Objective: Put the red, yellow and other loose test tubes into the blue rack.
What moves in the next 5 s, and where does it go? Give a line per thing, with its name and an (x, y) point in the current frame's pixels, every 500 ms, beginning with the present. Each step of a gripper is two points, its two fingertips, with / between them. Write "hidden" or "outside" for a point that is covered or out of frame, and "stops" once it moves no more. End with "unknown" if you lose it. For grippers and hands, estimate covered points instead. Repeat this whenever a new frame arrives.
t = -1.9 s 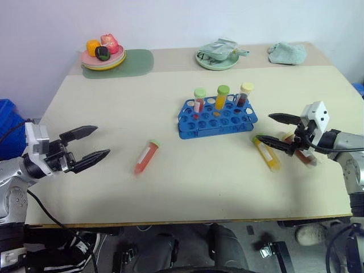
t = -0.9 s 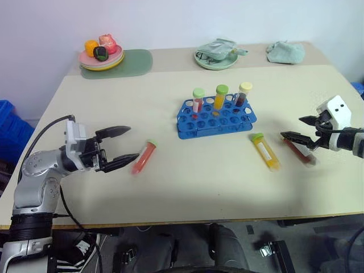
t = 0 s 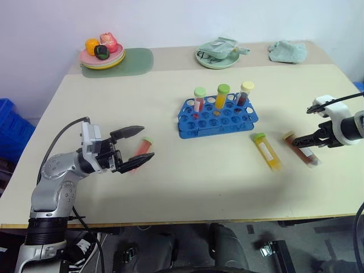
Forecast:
brown test tube with cream cap: (301, 150) (300, 148) (301, 149) (301, 149) (300, 149) (295, 144) (278, 124) (261, 104) (240, 99) (233, 100) (234, 100)
yellow test tube with green cap: (267, 152) (266, 151) (267, 151) (267, 151) (266, 151) (265, 151) (261, 149) (257, 147) (251, 147) (248, 147) (248, 147)
red test tube with light green cap: (140, 155) (138, 154) (136, 154) (135, 153) (130, 152) (124, 152) (114, 152) (104, 153) (98, 154) stops
left gripper: (144, 127)/(155, 153) (145, 130)/(156, 156) (144, 131)/(156, 158) (144, 132)/(155, 159) (145, 128)/(156, 155) (146, 125)/(157, 152) (144, 121)/(154, 148) (143, 117)/(152, 144) (138, 115)/(148, 142) (136, 114)/(146, 141) (137, 110)/(147, 138)
right gripper: (296, 139)/(292, 143) (303, 152)/(299, 158) (296, 149)/(292, 154) (299, 149)/(295, 154) (298, 149)/(294, 154) (293, 145)/(289, 149) (278, 125)/(270, 129) (263, 104)/(251, 108) (243, 98)/(231, 102) (236, 98)/(224, 102) (237, 98)/(226, 103)

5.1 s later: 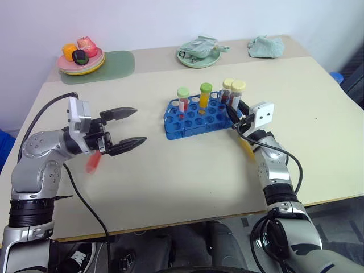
brown test tube with cream cap: (234, 101) (235, 103) (238, 107) (242, 110) (243, 110) (243, 110) (243, 110) (243, 110) (243, 110) (243, 110) hidden
yellow test tube with green cap: (248, 147) (249, 147) (254, 147) (260, 148) (261, 148) (261, 148) (262, 148) (262, 148) (250, 146) (227, 126) (216, 95)
red test tube with light green cap: (96, 155) (96, 155) (99, 153) (103, 151) hidden hidden hidden (105, 150) (105, 150) (103, 151) (99, 154)
left gripper: (138, 110)/(147, 138) (138, 110)/(148, 138) (139, 113)/(149, 139) (149, 116)/(158, 143) (155, 120)/(166, 146) (155, 122)/(167, 149) (153, 125)/(166, 151) (151, 127)/(164, 154) (150, 127)/(163, 153) (149, 119)/(160, 146) (147, 109)/(157, 136)
right gripper: (237, 99)/(226, 104) (240, 103)/(227, 109) (252, 113)/(235, 125) (267, 122)/(251, 137) (260, 137)/(256, 142) (255, 141)/(252, 147) (257, 143)/(254, 149) (259, 145)/(256, 151) (248, 144)/(244, 150) (229, 123)/(220, 130) (221, 91)/(209, 96)

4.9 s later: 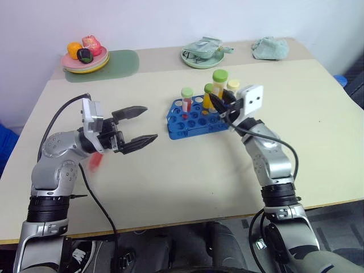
yellow test tube with green cap: (217, 92) (212, 105) (216, 104) (216, 105) (213, 109) (214, 113) stops
left gripper: (148, 108)/(158, 135) (142, 114)/(152, 140) (144, 113)/(154, 139) (145, 109)/(156, 136) (144, 110)/(155, 136) (139, 112)/(151, 138) (113, 111)/(129, 133) (92, 116)/(111, 128) (100, 134)/(106, 140) (106, 141)/(110, 146) (109, 145)/(114, 150)
right gripper: (222, 89)/(209, 93) (217, 102)/(205, 106) (221, 101)/(209, 105) (221, 102)/(208, 106) (221, 106)/(207, 112) (235, 112)/(218, 126) (227, 110)/(218, 136) (214, 109)/(208, 139) (211, 110)/(204, 140) (209, 112)/(201, 141) (209, 112)/(200, 141)

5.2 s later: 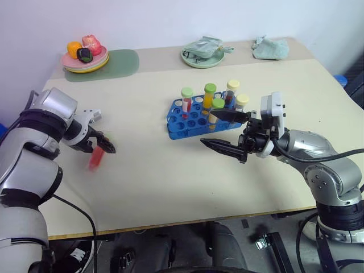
brown test tube with cream cap: (238, 109) (238, 110) (238, 109) (241, 110) (243, 110) (246, 111) stops
yellow test tube with green cap: (215, 114) (216, 114) (214, 113) (218, 114) (220, 114) (223, 114) stops
red test tube with light green cap: (99, 152) (100, 152) (99, 135) (135, 112) (178, 94) (196, 104) (202, 114) (199, 119) (197, 119) (198, 119) (200, 116)
left gripper: (110, 146)/(115, 152) (105, 148)/(107, 152) (105, 134)/(106, 137) (138, 108)/(143, 114) (176, 88)/(187, 96) (193, 96)/(203, 105) (199, 107)/(208, 117) (196, 110)/(207, 120) (194, 109)/(205, 119) (195, 110)/(205, 120) (197, 110)/(208, 119)
right gripper: (210, 111)/(200, 140) (210, 111)/(200, 139) (210, 114)/(200, 142) (226, 114)/(215, 141) (241, 114)/(228, 139) (247, 114)/(232, 136) (249, 113)/(233, 135) (249, 113)/(233, 135) (247, 112)/(231, 135) (245, 111)/(230, 134) (244, 111)/(228, 134)

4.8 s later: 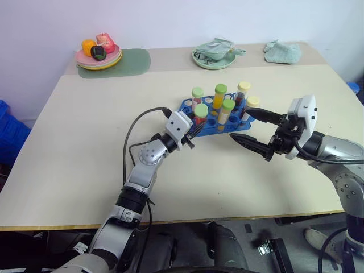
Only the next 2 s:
red test tube with light green cap: (199, 119) (201, 112) (200, 114) stops
left gripper: (196, 112)/(206, 121) (198, 107)/(209, 115) (171, 113)/(182, 126) (143, 118)/(155, 138) (112, 122)/(123, 146)
right gripper: (245, 110)/(229, 134) (242, 111)/(227, 135) (245, 115)/(232, 139) (248, 119)/(236, 144) (251, 122)/(241, 147)

